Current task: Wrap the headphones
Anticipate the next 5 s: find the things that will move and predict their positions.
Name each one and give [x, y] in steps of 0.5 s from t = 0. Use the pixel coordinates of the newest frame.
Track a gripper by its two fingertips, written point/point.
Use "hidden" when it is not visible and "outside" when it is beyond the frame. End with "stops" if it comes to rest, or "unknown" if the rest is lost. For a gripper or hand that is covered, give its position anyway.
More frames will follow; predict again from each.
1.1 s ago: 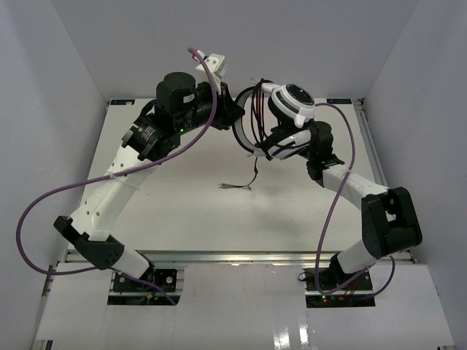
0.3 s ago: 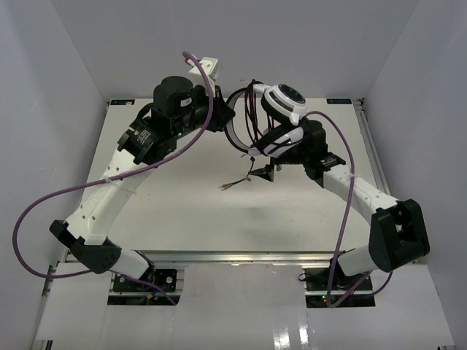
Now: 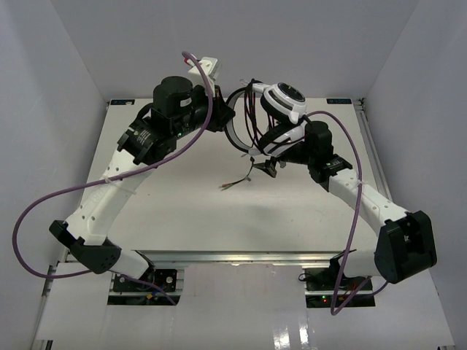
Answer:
black and white wired headphones: [268, 119] [268, 119] [264, 109] [244, 108] [242, 127] [247, 156] [247, 174] [248, 181] [249, 181] [247, 176] [245, 170]
robot's left gripper: [234, 112]/[234, 112] [234, 112]/[234, 112] [230, 105]/[230, 105] [200, 92]/[200, 92] [207, 129]/[207, 129] [219, 159]/[219, 159] [219, 163]/[219, 163] [220, 166]/[220, 166] [221, 166]/[221, 166] [219, 162]/[219, 162] [215, 155]/[215, 155]
robot's right gripper: [252, 165]/[259, 140] [236, 166]/[243, 146] [238, 162]/[238, 162] [250, 166]/[250, 166] [274, 140]/[274, 139] [271, 143]/[271, 142] [259, 151]/[259, 150] [255, 149]/[254, 145] [260, 152]/[260, 142] [264, 157]/[266, 142] [265, 162]/[269, 141]

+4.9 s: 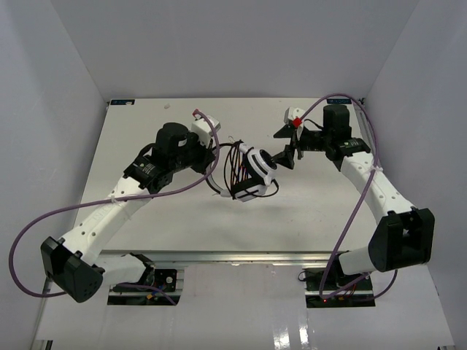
black and white wired headphones: [244, 171] [247, 163] [244, 148] [235, 155] [229, 160] stops
robot's left gripper: [215, 156]/[215, 156] [217, 147]/[217, 147] [211, 141]/[211, 141] [209, 175]/[209, 175] [207, 181]/[207, 181] [209, 178]/[209, 178] [203, 174]/[220, 161] [181, 180]/[200, 184] [173, 183]/[193, 193] stops
robot's right gripper: [267, 159]/[272, 137] [244, 172]/[246, 157] [246, 170]/[247, 169] [242, 181]/[242, 181] [239, 179]/[239, 179] [241, 177]/[246, 178] [269, 171]/[281, 163] [301, 170]/[320, 155] [314, 175]/[338, 164] [310, 185]/[332, 173] [310, 185]/[332, 174]

